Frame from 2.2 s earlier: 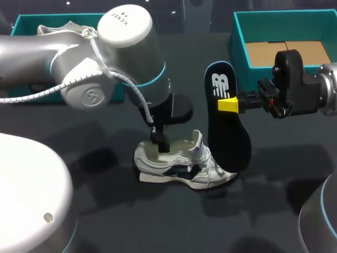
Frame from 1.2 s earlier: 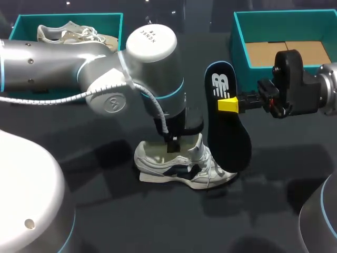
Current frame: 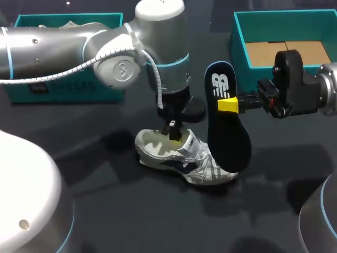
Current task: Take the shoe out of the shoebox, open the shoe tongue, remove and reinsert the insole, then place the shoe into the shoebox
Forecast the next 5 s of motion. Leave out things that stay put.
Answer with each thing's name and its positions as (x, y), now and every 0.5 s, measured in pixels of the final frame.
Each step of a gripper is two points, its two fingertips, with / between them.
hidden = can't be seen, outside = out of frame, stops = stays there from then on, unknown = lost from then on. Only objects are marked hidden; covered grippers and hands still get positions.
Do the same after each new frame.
white sneaker: (184, 158) (181, 155) (175, 160) (170, 164) (167, 169) (169, 174) (172, 176) stops
robot's left gripper: (179, 144)/(178, 145) (177, 139)/(176, 139) (174, 137)/(173, 138) (175, 145)/(174, 145) (175, 153)/(174, 153) (177, 159)/(175, 159) (184, 164)/(179, 164) (199, 157)/(175, 158) (200, 144)/(169, 147) (203, 130)/(173, 136) (197, 110)/(168, 120)

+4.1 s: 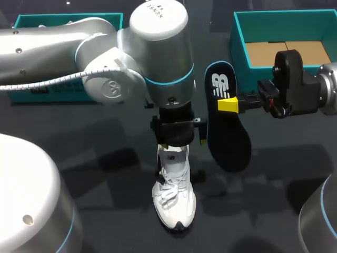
black and blue insole: (226, 118) (226, 118) (226, 118) (226, 118) (227, 116) (229, 109) (228, 102) (216, 97) (210, 99) (206, 102) (202, 104)
robot's left gripper: (199, 144)/(168, 147) (203, 125)/(173, 132) (193, 110)/(165, 121) (192, 100)/(169, 117) (190, 93)/(174, 114) (182, 75)/(175, 98) (180, 76)/(174, 100) (182, 79)/(176, 102) (187, 79)/(181, 103) (194, 79)/(187, 101) (196, 89)/(194, 97)
robot's right gripper: (217, 106)/(217, 105) (217, 106)/(217, 105) (217, 106)/(217, 105) (217, 106)/(217, 105) (217, 106)/(217, 105) (226, 87)/(226, 87) (222, 81)/(221, 82) (208, 72)/(207, 73) (202, 73)/(202, 74) (198, 75)/(198, 77) (195, 80)/(195, 82)

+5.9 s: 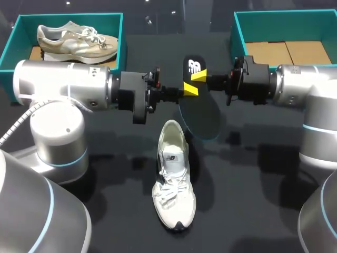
black and blue insole: (199, 101) (190, 99) (172, 96) (168, 91) (167, 84) (164, 75) (160, 65) (162, 72) (166, 88) (173, 97) (176, 99)
robot's left gripper: (197, 95)/(197, 96) (187, 93)/(187, 95) (165, 91)/(164, 93) (164, 89)/(164, 92) (163, 69)/(163, 72) (158, 62)/(158, 64) (157, 63)/(157, 63) (160, 76)/(160, 76) (166, 87)/(166, 86) (172, 93)/(172, 91) (176, 94)/(176, 92)
robot's right gripper: (191, 79)/(190, 80) (196, 73)/(194, 87) (214, 75)/(209, 97) (215, 75)/(210, 98) (215, 75)/(210, 98) (215, 75)/(210, 98) (215, 75)/(210, 98) (215, 75)/(210, 98) (215, 75)/(210, 98) (215, 75)/(213, 97) (212, 57)/(220, 81)

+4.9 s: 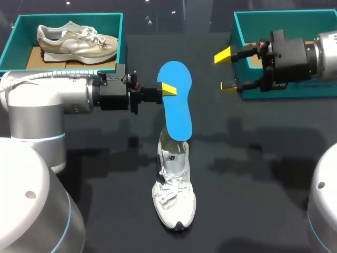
robot's right gripper: (214, 62)/(220, 85) (195, 38)/(214, 65) (175, 35)/(207, 59) (164, 45)/(202, 58) (154, 57)/(194, 65) (154, 55)/(194, 64) (169, 55)/(205, 68) (180, 60)/(210, 79) (185, 67)/(208, 88) (191, 73)/(205, 96) (195, 76)/(200, 100)

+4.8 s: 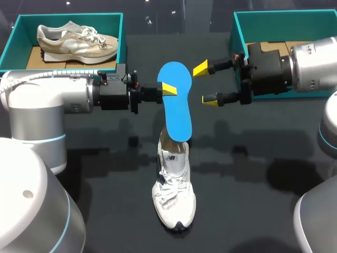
black and blue insole: (176, 99) (172, 89) (167, 78) (162, 67) (159, 63) (161, 69) (162, 84) (163, 87) (167, 86) (171, 85) (175, 84)
robot's left gripper: (176, 94)/(176, 92) (172, 85)/(172, 84) (164, 78)/(164, 78) (163, 76)/(164, 77) (158, 76)/(158, 78) (161, 76)/(161, 79) (160, 83)/(160, 85) (161, 83)/(161, 85) (168, 83)/(168, 84) (172, 80)/(172, 81) (173, 80)/(173, 81)
robot's right gripper: (193, 75)/(201, 99) (197, 78)/(200, 101) (198, 76)/(200, 101) (198, 76)/(200, 100) (198, 76)/(200, 100) (198, 76)/(200, 100) (198, 76)/(200, 100) (191, 80)/(196, 103) (180, 84)/(183, 98) (172, 86)/(175, 97) (169, 89)/(170, 97)

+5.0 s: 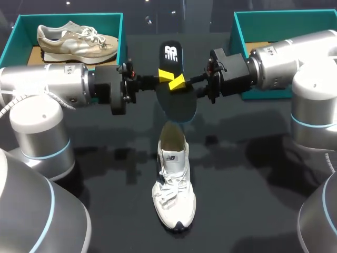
black and blue insole: (175, 84) (174, 86) (179, 83) (184, 78) (187, 74) (185, 73) (182, 75) (181, 82) (179, 88) (176, 90) (172, 93)
robot's left gripper: (173, 80)/(173, 81) (173, 81)/(173, 83) (160, 77)/(159, 96) (152, 76)/(148, 104) (144, 81)/(133, 113) (143, 81)/(128, 112) (139, 96)/(125, 120) (141, 99)/(130, 124) (146, 117)/(141, 143) (147, 121)/(142, 146) (153, 127)/(147, 151)
robot's right gripper: (169, 89)/(170, 97) (169, 92)/(169, 93) (174, 89)/(175, 91) (181, 87)/(181, 88) (184, 83)/(184, 84) (181, 84)/(181, 85) (178, 89)/(178, 89) (177, 91)/(178, 91) (174, 101)/(174, 101) (171, 104)/(172, 104) (167, 107)/(167, 106)

